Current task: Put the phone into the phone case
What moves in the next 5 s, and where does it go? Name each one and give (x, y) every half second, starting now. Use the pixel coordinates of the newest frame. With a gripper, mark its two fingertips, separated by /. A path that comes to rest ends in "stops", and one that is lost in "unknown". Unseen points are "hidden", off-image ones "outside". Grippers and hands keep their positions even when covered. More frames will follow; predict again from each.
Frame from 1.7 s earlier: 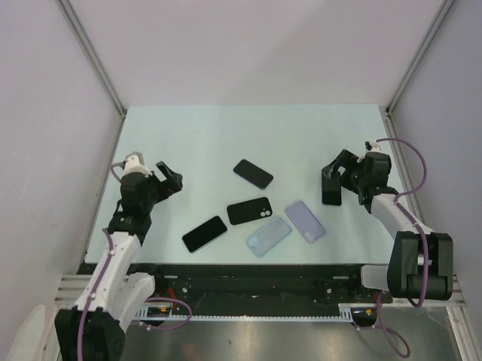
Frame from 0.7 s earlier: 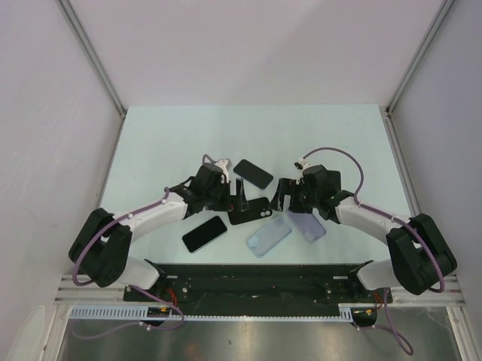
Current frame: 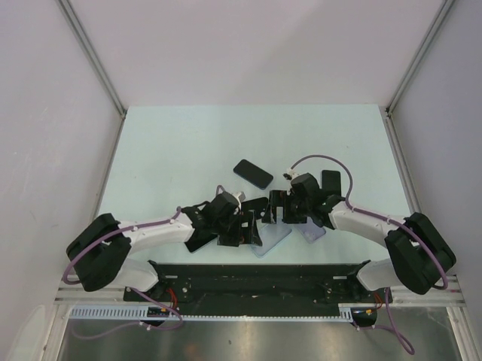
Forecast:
dark phone with blue edge: (253, 174) (253, 174) (253, 174) (253, 174) (253, 174) (253, 174) (253, 174) (253, 174) (252, 175) (250, 178) (249, 183)
light blue phone case: (269, 236) (269, 234) (269, 233) (262, 235) (256, 236) stops
robot's left gripper: (240, 244)/(261, 243) (243, 251)/(263, 249) (250, 248)/(266, 245) (238, 236)/(256, 232) (230, 233)/(251, 230) (221, 199)/(241, 199) (209, 190)/(229, 184) (225, 188)/(243, 180) (234, 181)/(250, 171) (238, 175)/(253, 165) (251, 174)/(265, 167)
robot's right gripper: (263, 220)/(284, 220) (269, 219)/(290, 219) (271, 222)/(293, 223) (263, 227)/(283, 228) (260, 231)/(280, 234) (283, 205)/(300, 212) (278, 198)/(296, 205) (269, 175)/(286, 183) (262, 164)/(276, 171) (251, 177)/(261, 180) (241, 191)/(250, 195)

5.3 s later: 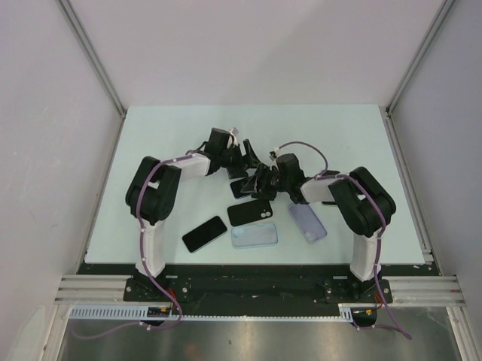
dark phone with blue edge: (251, 185) (251, 185) (251, 185) (251, 185) (251, 185) (251, 186) (252, 189) (255, 190) (255, 187) (249, 172) (242, 160)
robot's left gripper: (248, 174)/(262, 166) (218, 168)/(232, 159) (212, 201)/(226, 191) (219, 198)/(231, 189) (232, 190)/(243, 182) (231, 190)/(242, 181) (238, 185)/(248, 178) (246, 191)/(250, 188) (250, 189)/(251, 189) (246, 170)/(247, 170) (236, 159)/(237, 159)
robot's right gripper: (243, 189)/(252, 194) (261, 171)/(272, 175) (275, 182)/(286, 188) (270, 176)/(280, 181) (262, 175)/(270, 179) (264, 182)/(271, 186) (263, 189)/(270, 193) (265, 191)/(272, 195) (267, 191)/(274, 196) (271, 177)/(283, 181) (282, 170)/(294, 173)

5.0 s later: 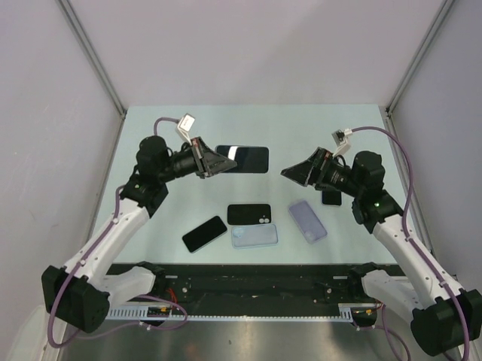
dark phone with blue edge: (242, 159) (242, 173) (242, 184) (241, 184) (246, 190) (252, 196) (257, 203) (260, 210) (264, 219) (264, 223) (261, 230)
robot's left gripper: (235, 162)/(236, 162) (234, 185)/(234, 185) (235, 187)/(235, 187) (234, 187)/(234, 187) (231, 192)/(236, 188) (213, 197)/(223, 189) (193, 197)/(211, 194) (203, 222)/(226, 223) (206, 227)/(229, 228) (221, 233)/(234, 233) (228, 239)/(238, 239)
robot's right gripper: (282, 171)/(293, 174) (267, 186)/(275, 188) (256, 186)/(261, 189) (252, 187)/(252, 187) (251, 190)/(251, 190) (260, 196)/(261, 196) (265, 203)/(266, 203) (269, 211)/(270, 211) (272, 218)/(272, 218) (272, 222)/(273, 222) (269, 229)/(270, 230)

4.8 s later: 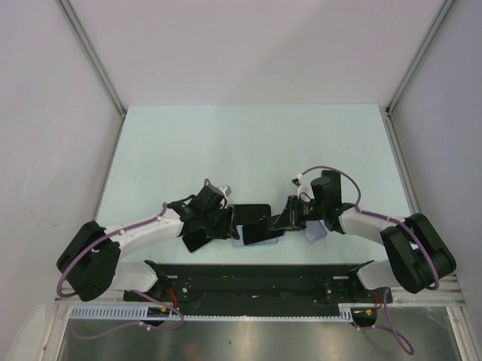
dark phone with blue edge: (264, 229) (257, 232) (253, 234) (250, 235) (246, 237) (245, 238) stops
light blue phone case: (255, 235) (254, 236) (252, 237) (250, 237) (246, 238) (245, 238) stops
robot's left gripper: (228, 237)/(238, 237) (228, 240)/(237, 240) (231, 240)/(238, 239) (228, 239)/(239, 238) (226, 232)/(236, 231) (229, 235)/(239, 236) (231, 237)/(240, 238) (236, 234)/(244, 235) stops
robot's right gripper: (271, 228)/(271, 228) (264, 231)/(265, 231) (259, 233)/(260, 233) (257, 234)/(258, 235) (254, 236)/(254, 237) (253, 237)/(254, 238) (253, 238)/(254, 238) (248, 237)/(254, 238) (247, 238)/(256, 238) (247, 238)/(260, 237) (252, 237)/(264, 235)

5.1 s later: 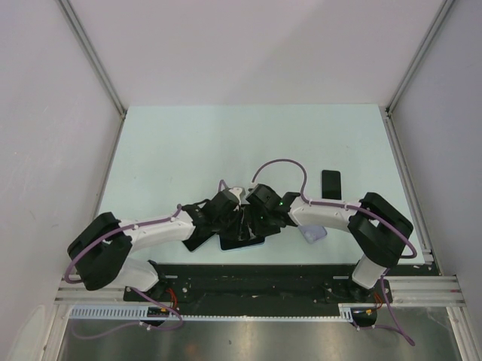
robot's left gripper: (239, 235)/(246, 236) (239, 236)/(246, 237) (240, 238)/(247, 239) (241, 238)/(247, 239) (242, 238)/(248, 239) (246, 238)/(252, 239) (248, 239)/(254, 239) (247, 238)/(253, 239) (244, 237)/(250, 238) (244, 235)/(250, 236) (251, 235)/(256, 235)
robot's right gripper: (252, 237)/(265, 235) (269, 232)/(284, 228) (277, 230)/(290, 231) (266, 238)/(273, 239) (262, 239)/(265, 240) (261, 241)/(265, 241) (262, 243)/(266, 242) (260, 240)/(265, 240) (259, 230)/(267, 232) (258, 227)/(263, 228) (258, 229)/(262, 229)

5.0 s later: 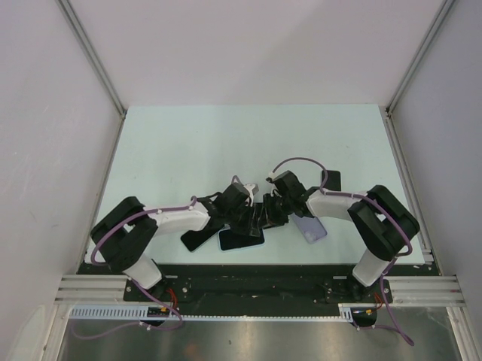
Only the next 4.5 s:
lavender phone case: (307, 221) (307, 221) (307, 221) (307, 221) (307, 221) (307, 221) (307, 221) (298, 221) (286, 220) (279, 211)
robot's left gripper: (253, 235)/(257, 236) (258, 238)/(259, 238) (250, 234)/(256, 235) (224, 217)/(241, 219) (210, 215)/(231, 216) (212, 218)/(234, 219) stops
robot's right gripper: (258, 229)/(262, 229) (258, 230)/(261, 230) (258, 227)/(260, 227) (270, 215)/(273, 215) (287, 215)/(301, 219) (307, 209)/(323, 218) (316, 219)/(332, 230) (297, 226)/(311, 235) (276, 228)/(288, 237) (261, 217)/(272, 224)

